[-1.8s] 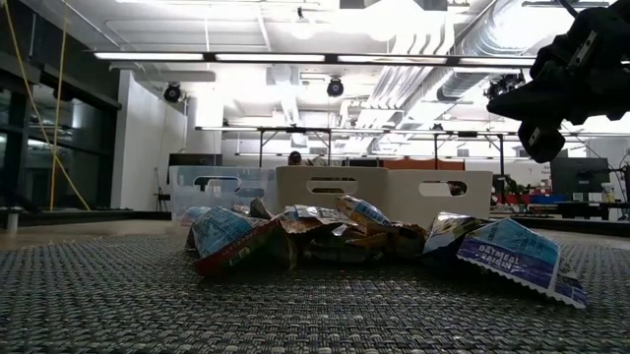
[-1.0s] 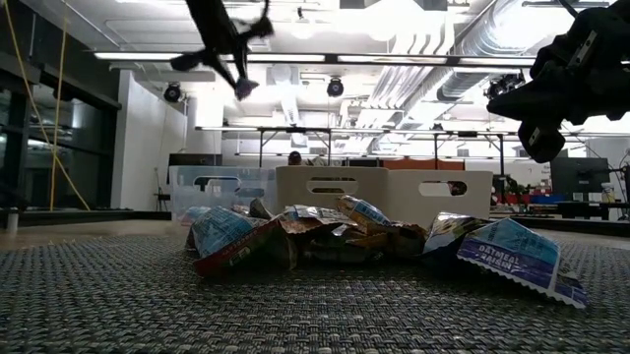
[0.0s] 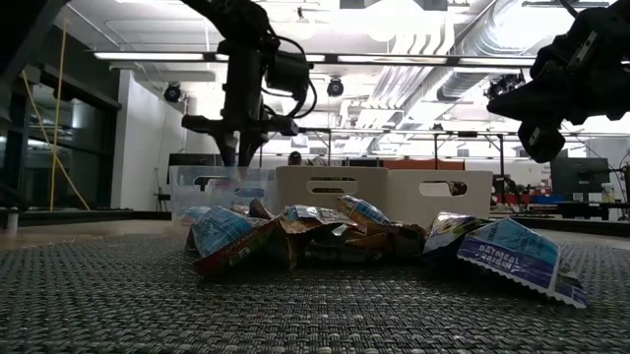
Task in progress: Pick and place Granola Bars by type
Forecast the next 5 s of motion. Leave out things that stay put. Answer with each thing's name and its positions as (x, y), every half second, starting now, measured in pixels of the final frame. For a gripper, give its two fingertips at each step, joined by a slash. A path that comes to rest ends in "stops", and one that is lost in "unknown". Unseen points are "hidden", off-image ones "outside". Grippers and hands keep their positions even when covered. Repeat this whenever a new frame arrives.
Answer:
red and blue granola bar: (236, 181) (235, 201) stops
dark blue Chewy granola bar: (458, 239) (458, 239) (458, 239) (458, 239) (458, 239) (458, 239) (458, 239) (458, 239) (458, 239) (459, 239) (472, 240)
purple oatmeal raisin granola bar: (518, 259) (518, 259) (518, 259) (518, 259) (518, 259) (518, 259) (518, 259) (518, 259) (518, 259) (520, 259) (537, 259)
robot's left gripper: (232, 180)/(241, 180) (230, 173)/(255, 173) (252, 94)/(276, 85) (249, 6)/outside (211, 24)/outside (202, 115)/(252, 92) (188, 218)/(257, 198) (164, 237)/(236, 221) (160, 238)/(230, 223) (170, 275)/(243, 258) (181, 277)/(226, 267)

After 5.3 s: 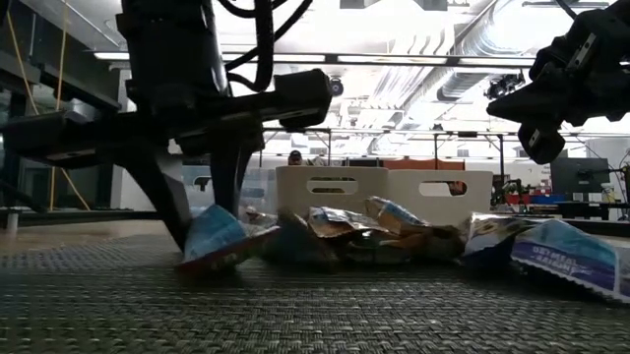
red and blue granola bar: (222, 240) (320, 105) hidden hidden hidden hidden (240, 8) (237, 73) (234, 139) (232, 176) (232, 194)
robot's left gripper: (202, 261)/(231, 255) (305, 154)/(327, 143) outside outside outside outside (242, 21)/(250, 18) (239, 98)/(248, 99) (242, 159)/(251, 159) (221, 202)/(230, 202) (223, 208)/(243, 207)

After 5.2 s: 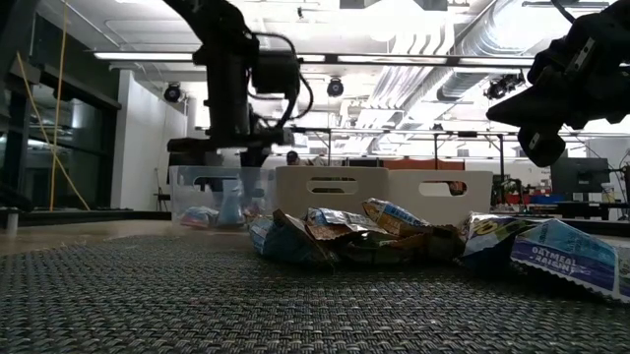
red and blue granola bar: (231, 202) (244, 209) stops
blue and tan granola bar: (285, 240) (285, 240) (285, 240) (285, 240) (285, 240) (285, 240) (285, 240) (278, 241) (276, 242) (278, 243) (305, 222)
silver, blue and orange granola bar: (341, 225) (341, 225) (341, 225) (341, 225) (341, 225) (341, 225) (341, 225) (337, 228) (338, 232) (342, 236) (348, 239)
orange and blue granola bar: (402, 221) (402, 221) (402, 221) (402, 221) (402, 221) (402, 221) (402, 221) (402, 221) (407, 222) (416, 223) (424, 223)
green granola bar: (378, 248) (378, 248) (378, 248) (378, 248) (378, 248) (378, 248) (378, 248) (378, 248) (383, 248) (392, 248) (399, 248)
dark blue Chewy granola bar: (499, 241) (499, 241) (499, 241) (499, 241) (499, 241) (499, 241) (499, 241) (499, 241) (506, 241) (516, 242) (525, 242)
purple oatmeal raisin granola bar: (574, 258) (574, 258) (574, 258) (574, 258) (574, 258) (574, 258) (574, 258) (574, 258) (581, 257) (593, 256) (603, 255)
gray woven placemat: (340, 285) (340, 285) (340, 285) (340, 285) (340, 285) (340, 285) (340, 285) (340, 285) (343, 285) (349, 285) (354, 285)
robot's left gripper: (224, 202)/(250, 201) (262, 127)/(288, 116) (315, 53)/(342, 19) (273, 49)/(314, 20) (236, 146)/(292, 129) (241, 203)/(300, 190) (231, 230)/(292, 221) (235, 237)/(295, 227) (234, 260)/(296, 251) (248, 261)/(283, 256) (259, 242)/(283, 238)

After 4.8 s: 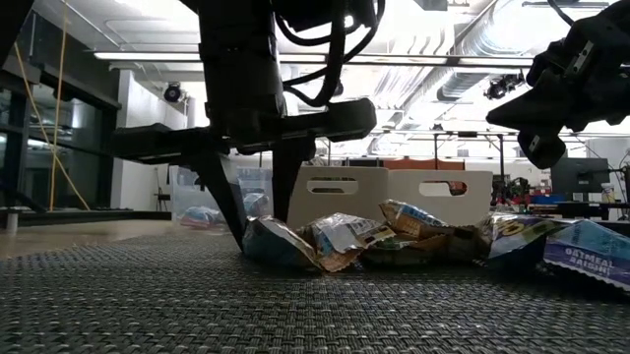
blue and tan granola bar: (279, 244) (343, 190) (408, 137) (463, 59) (424, 22) (406, 54) (408, 102) (409, 150) hidden hidden hidden
silver, blue and orange granola bar: (345, 238) (352, 242) (360, 245) stops
orange and blue granola bar: (421, 223) (428, 224) (435, 224) stops
green granola bar: (397, 248) (404, 248) (411, 248) stops
dark blue Chewy granola bar: (523, 242) (529, 242) (535, 242) stops
purple oatmeal raisin granola bar: (600, 256) (606, 255) (612, 254) stops
robot's left gripper: (250, 258)/(279, 254) (277, 226)/(297, 222) (383, 182)/(404, 169) (454, 106)/(471, 87) (404, 23)/(412, 10) (395, 84)/(401, 74) (412, 123)/(419, 116) (413, 160)/(421, 155) (411, 162)/(419, 157) (408, 164)/(425, 154) (403, 144)/(424, 132)

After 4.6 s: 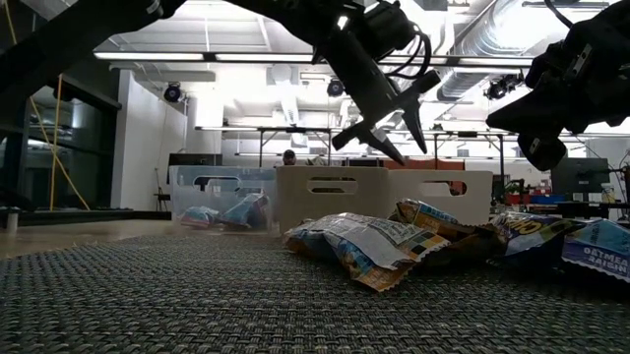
silver, blue and orange granola bar: (363, 247) (363, 247) (363, 247) (363, 247) (363, 247) (363, 247) (370, 246) (376, 248) hidden hidden hidden
orange and blue granola bar: (438, 224) (438, 224) (438, 224) (438, 224) (438, 224) (438, 224) (444, 225) (454, 225) (458, 226) stops
green granola bar: (413, 248) (413, 248) (413, 248) (413, 248) (413, 248) (413, 248) (420, 248) (431, 248) (435, 248) stops
dark blue Chewy granola bar: (537, 242) (537, 242) (537, 242) (537, 242) (537, 242) (537, 242) (544, 242) (561, 243) (570, 244) (575, 244) (579, 245)
gray woven placemat: (360, 285) (360, 285) (360, 285) (360, 285) (360, 285) (360, 285) (364, 285) (372, 285) (376, 285) stops
robot's left gripper: (406, 164)/(426, 153) (397, 126)/(418, 114) (338, 65)/(367, 54) (337, 109)/(383, 99) (304, 170)/(361, 168) (284, 222)/(339, 223) (301, 267)/(358, 264) (313, 270)/(350, 268) (348, 217)/(374, 214) (458, 44)/(480, 29) outside

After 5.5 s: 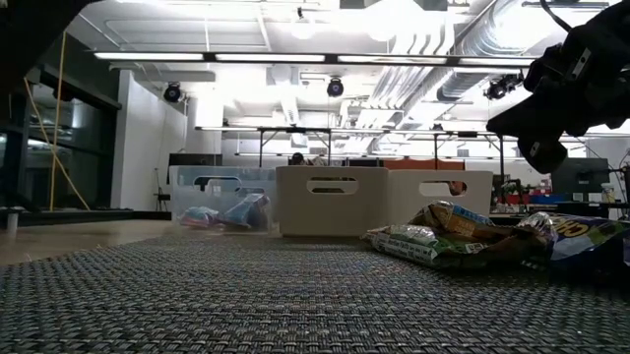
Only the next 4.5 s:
silver, blue and orange granola bar: hidden hidden (418, 92) (421, 150) (423, 182) (425, 195) hidden hidden hidden hidden
robot's left gripper: outside (450, 31)/(456, 20) (411, 98)/(419, 91) (413, 167)/(423, 161) (417, 180)/(427, 175) (414, 182)/(439, 169) (400, 118)/(425, 101) (337, 50)/(369, 34) (365, 73)/(408, 54) (398, 171)/(454, 156)

